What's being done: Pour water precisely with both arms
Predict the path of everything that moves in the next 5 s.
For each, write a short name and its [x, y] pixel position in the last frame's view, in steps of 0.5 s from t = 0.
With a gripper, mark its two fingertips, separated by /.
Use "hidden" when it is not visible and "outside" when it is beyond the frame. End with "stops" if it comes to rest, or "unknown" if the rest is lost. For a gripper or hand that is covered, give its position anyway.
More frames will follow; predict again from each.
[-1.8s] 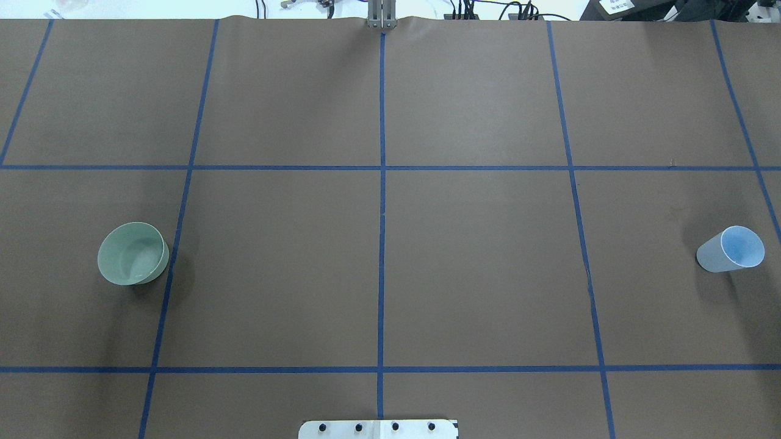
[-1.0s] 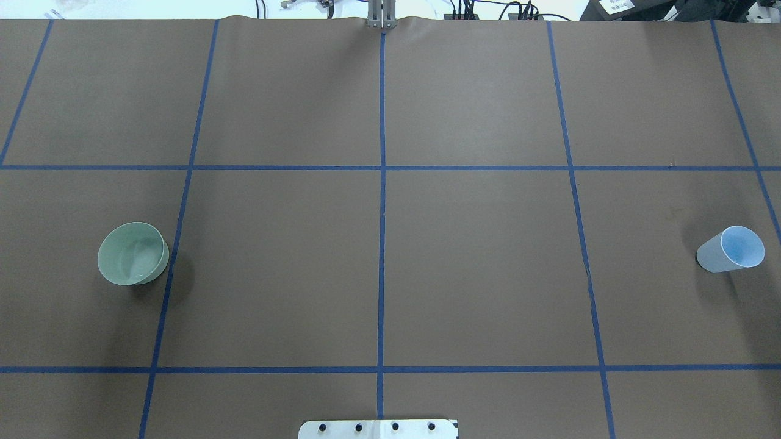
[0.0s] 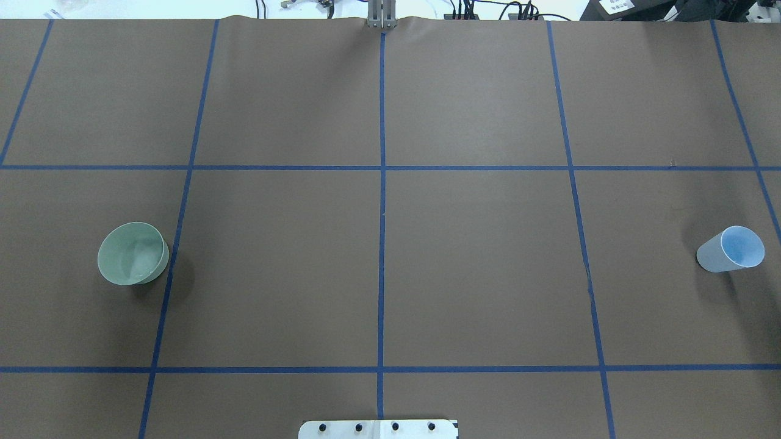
pale green bowl: [133, 254] [133, 254] [133, 254] [133, 254] [133, 254] [135, 254] [146, 253] [184, 243] [258, 212] [298, 211] [338, 210]
robot's left gripper: outside outside outside outside/[36, 201] [57, 231]/[99, 237] [85, 247]/[122, 253] [119, 253]/[127, 255] [156, 240]/[157, 240] [245, 209]/[246, 209] [338, 206]/[339, 205] [345, 207]/[359, 207]

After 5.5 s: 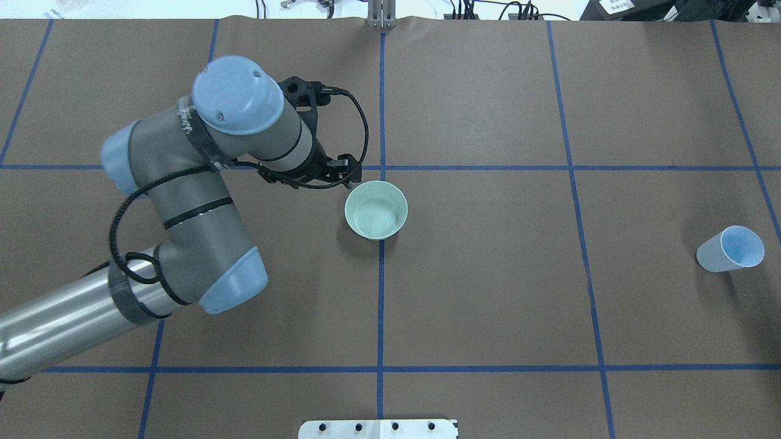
light blue cup: [731, 249] [731, 249] [731, 249] [731, 249] [731, 249] [731, 249] [731, 249] [733, 248] [738, 248] [742, 246] [742, 228]
robot's left gripper: [299, 185]/[346, 186] [154, 154]/[206, 168] outside/[22, 126] outside outside stops
robot's right gripper: outside outside [747, 170]/outside [709, 187]/[768, 202] [707, 208]/[765, 229] [704, 232]/[759, 259] [697, 237]/[746, 265] [708, 242]/[755, 270] [713, 244]/[760, 272] [722, 236]/[768, 264] [722, 218]/[755, 239]

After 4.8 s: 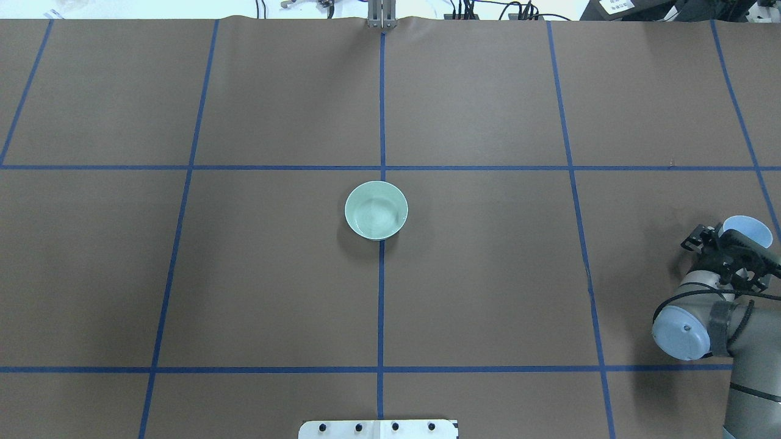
light blue cup: [738, 239] [747, 215] [716, 163] [649, 125] [574, 125] [518, 148] [463, 169] [433, 186] [429, 196] [422, 199] [416, 202]
robot's right gripper: [719, 227]/[758, 251] [731, 206]/[764, 227] [699, 157]/[733, 176] [627, 123]/[666, 136] [549, 133]/[587, 133] [493, 165]/[525, 148] [440, 196]/[466, 171] [418, 206]/[444, 182] [418, 211]/[444, 187] [411, 213]/[436, 189] [403, 216]/[429, 192]

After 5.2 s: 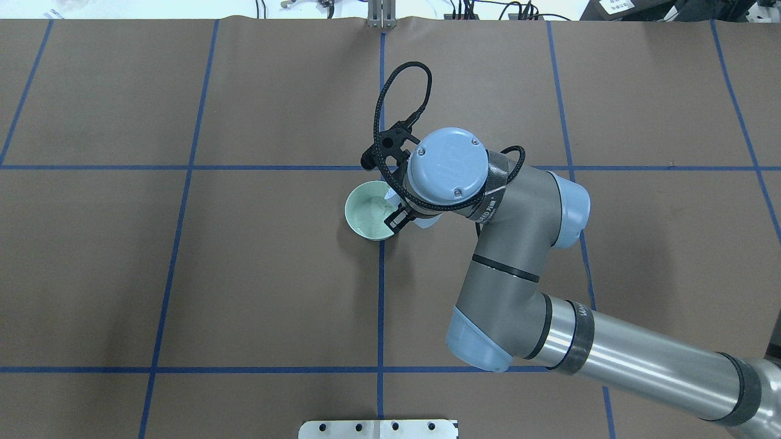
light blue cup: [414, 202] [415, 203] [414, 202] [411, 199] [399, 180] [406, 152] [463, 119] [525, 104] [599, 134] [657, 159] [679, 173]
robot's right gripper: [402, 218]/[428, 193] [405, 220]/[430, 195] [406, 220]/[430, 194] [402, 215]/[426, 188] [385, 199]/[413, 176] [378, 164]/[412, 150] [419, 116]/[455, 110] [494, 101]/[530, 103] [581, 131]/[613, 135] [638, 161]/[670, 161] [656, 172]/[690, 170]

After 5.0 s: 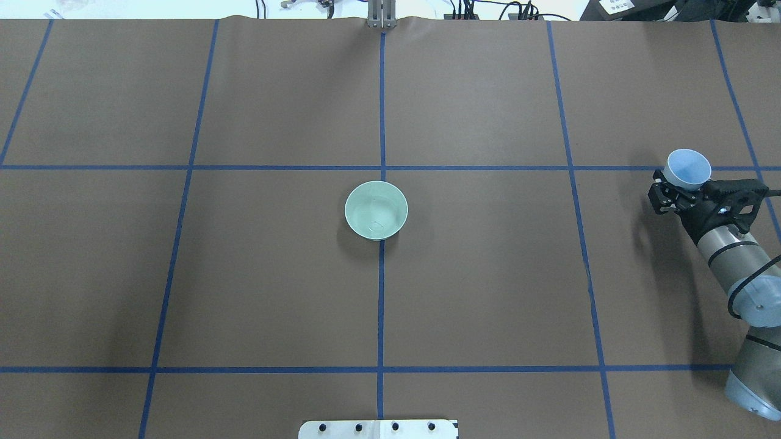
robot's left gripper: outside outside outside outside outside outside outside outside outside/[5, 69] [101, 119]/[143, 119] [209, 167]/[254, 166]
robot's right gripper: [656, 172]/[690, 170] [651, 173]/[696, 171] [653, 171]/[698, 169] [661, 172]/[706, 170] [668, 167]/[714, 164] [684, 153]/[730, 147] [719, 134]/[760, 127] [771, 129]/outside outside outside outside

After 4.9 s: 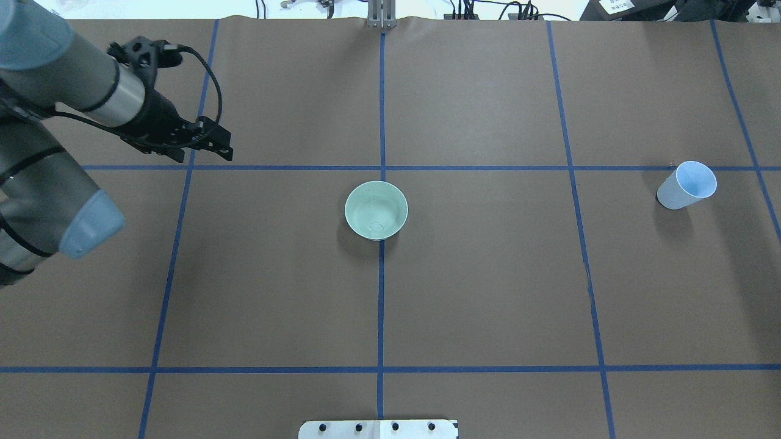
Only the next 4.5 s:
pale green bowl: [376, 210] [376, 210] [376, 210] [374, 213] [372, 216] [375, 217] [358, 205] [273, 201] [162, 215] [115, 229]
robot's left gripper: [190, 159]/[234, 158] [274, 180]/[319, 178] [305, 207]/[349, 204] [324, 222]/[361, 219] [331, 225]/[354, 223] [348, 223]/[349, 223] [341, 203]/[342, 202] [250, 197]/[251, 197] [135, 207]/[136, 207] [84, 222]/[85, 223]

